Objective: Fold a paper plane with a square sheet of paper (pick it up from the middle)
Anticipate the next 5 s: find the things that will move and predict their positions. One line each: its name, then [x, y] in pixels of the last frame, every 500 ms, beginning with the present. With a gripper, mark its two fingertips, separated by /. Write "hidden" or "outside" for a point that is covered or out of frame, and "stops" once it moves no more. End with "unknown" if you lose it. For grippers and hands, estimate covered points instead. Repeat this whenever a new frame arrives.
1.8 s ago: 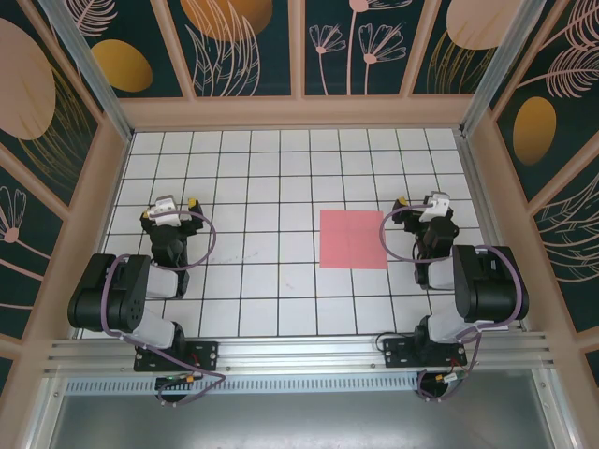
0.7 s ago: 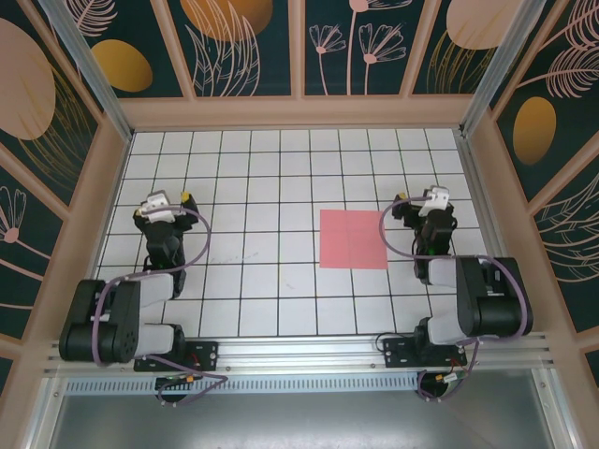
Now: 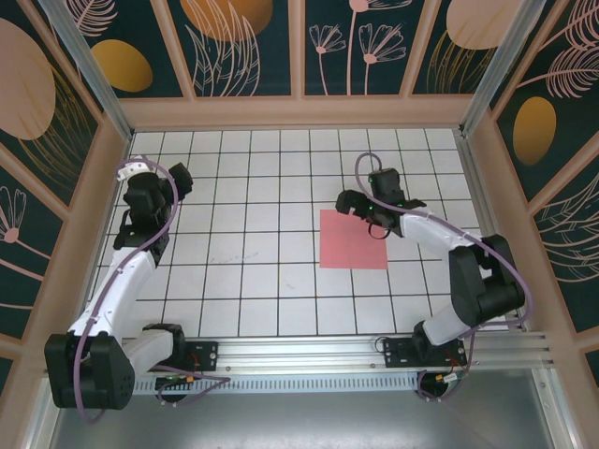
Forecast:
pink square paper sheet: [353, 239] [352, 239] [336, 240] [323, 245] [323, 245] [323, 245] [323, 243] [298, 226] [311, 236] [319, 235] [322, 237]
robot's left gripper: [144, 186]/[175, 168] [153, 188]/[184, 173] [153, 189]/[184, 174] [154, 192]/[186, 177] [159, 195]/[190, 180] [160, 195]/[191, 181] [168, 195]/[197, 182] [222, 219]/[239, 208] [245, 227]/[260, 216] [273, 233]/[287, 224] [292, 232]/[302, 226]
robot's right gripper: [343, 203]/[370, 212] [326, 223]/[353, 232] [306, 231]/[335, 234] [304, 234]/[335, 234] [308, 246]/[339, 243] [312, 246]/[338, 243] [317, 243]/[332, 242] [296, 222]/[302, 224] [310, 231]/[324, 235] [322, 229]/[339, 235] [325, 234]/[339, 238]

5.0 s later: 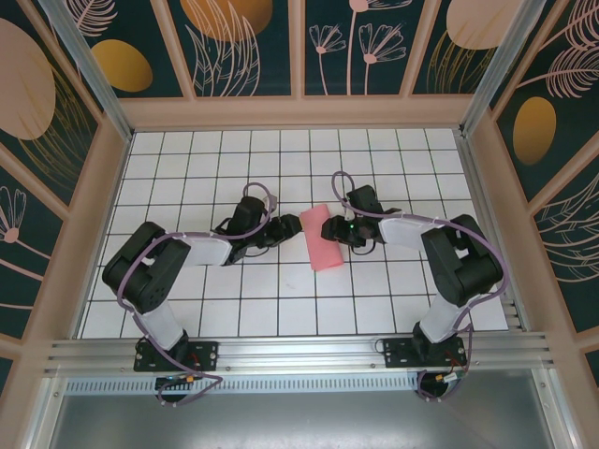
robot's left gripper: [291, 232]/[302, 226] [289, 225]/[301, 219] [291, 223]/[302, 217] [297, 224]/[306, 219] [302, 228]/[311, 223] [304, 228]/[312, 224] [308, 228]/[315, 224] [308, 229]/[315, 226] stops

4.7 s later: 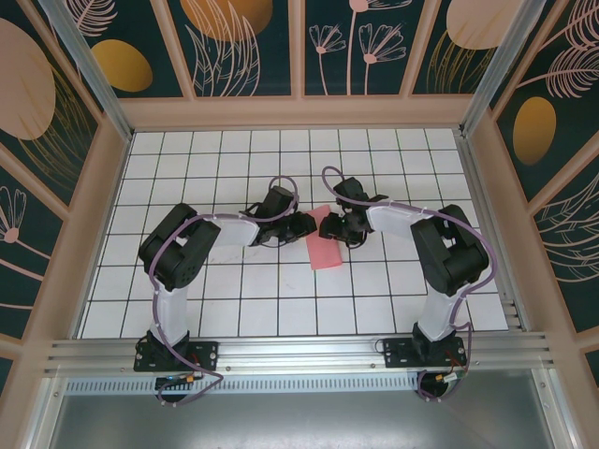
robot's right gripper: [324, 235]/[339, 239] [329, 229]/[344, 233] [321, 227]/[327, 228] [322, 234]/[327, 236] [323, 235]/[329, 236] [325, 235]/[330, 236] [328, 226]/[343, 229] [330, 237]/[342, 238] stops

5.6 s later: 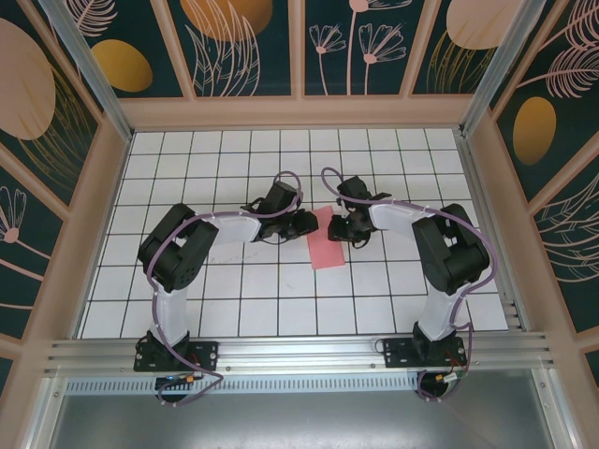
robot's right gripper: [333, 238]/[343, 238] [333, 238]/[343, 239] [333, 238]/[342, 239] [331, 237]/[343, 237] [326, 225]/[330, 226] [329, 243]/[330, 243] [335, 248]/[336, 248] [343, 256]/[344, 256] [337, 255]/[338, 255] [344, 261]/[345, 261] [331, 231]/[332, 232]

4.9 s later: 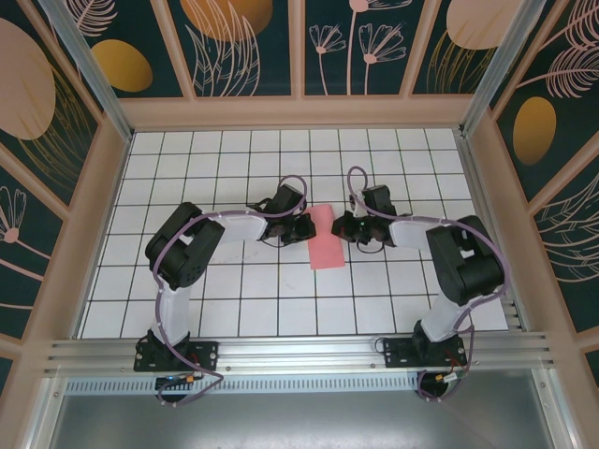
robot's right gripper: [332, 230]/[332, 230] [342, 228]/[343, 228] [328, 217]/[328, 218] [338, 216]/[339, 216] [325, 211]/[325, 212] [335, 207]/[335, 207] [327, 213]/[327, 213] [331, 239]/[331, 239] [331, 247]/[331, 247] [338, 261]/[338, 261] [326, 263]/[326, 263]

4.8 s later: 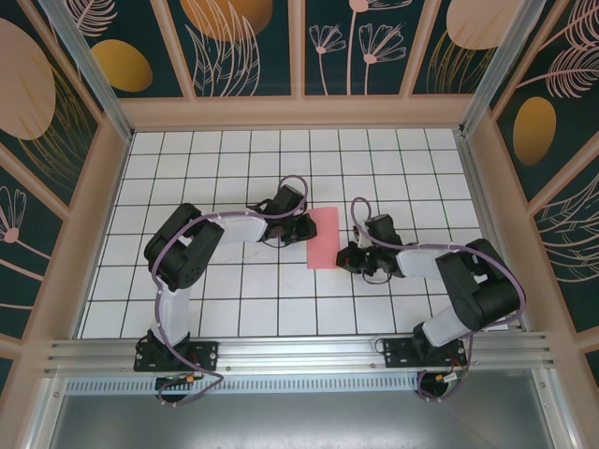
pink square paper sheet: [323, 239] [316, 237] [308, 235] [310, 238] [318, 244] [326, 250] [324, 248] [319, 247] stops
robot's left gripper: [309, 234]/[313, 233] [277, 215]/[289, 210] [238, 228]/[265, 215] [249, 228]/[276, 217] [293, 246]/[306, 241] [303, 254]/[316, 249] [297, 253]/[311, 251] [299, 242]/[309, 242] [311, 250]/[313, 249] [314, 259]/[315, 258] [316, 261]/[317, 261]
robot's right gripper: [336, 263]/[336, 263] [307, 253]/[307, 253] [303, 216]/[306, 216] [322, 218]/[325, 220] [341, 235]/[344, 237] [340, 222]/[349, 230] [343, 220]/[352, 228] [337, 237]/[341, 239] [323, 250]/[324, 251] [323, 255]/[323, 255] [324, 257]/[324, 257]

